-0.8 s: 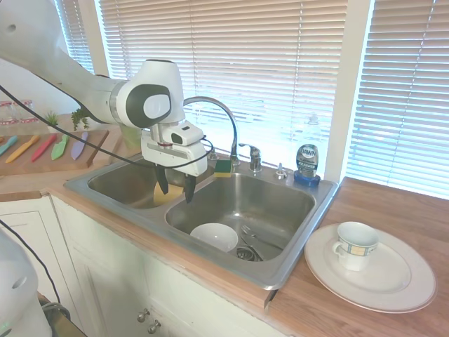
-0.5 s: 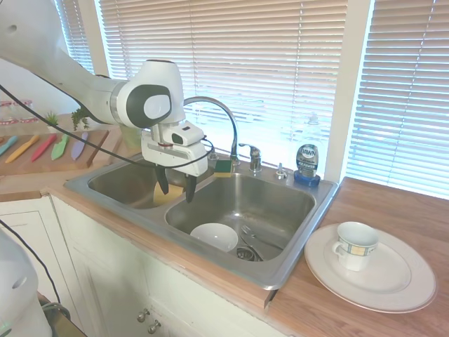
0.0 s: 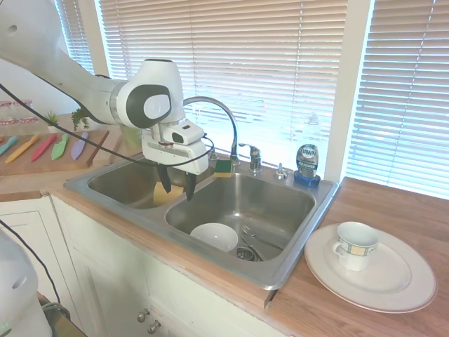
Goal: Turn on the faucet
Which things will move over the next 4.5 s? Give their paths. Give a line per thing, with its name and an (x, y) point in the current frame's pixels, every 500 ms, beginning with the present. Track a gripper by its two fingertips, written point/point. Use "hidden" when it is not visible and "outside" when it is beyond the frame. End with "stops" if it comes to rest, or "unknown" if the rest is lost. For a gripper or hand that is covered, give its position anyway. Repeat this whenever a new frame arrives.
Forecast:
robot gripper: (168, 192)/(189, 200) (173, 194)/(185, 198) (178, 196)/(183, 197) (201, 186)/(204, 187) (227, 170)/(229, 170) (238, 159)/(240, 159) (241, 155)/(243, 156) (243, 153)/(245, 154) (244, 152)/(246, 152) (213, 173)/(216, 173)

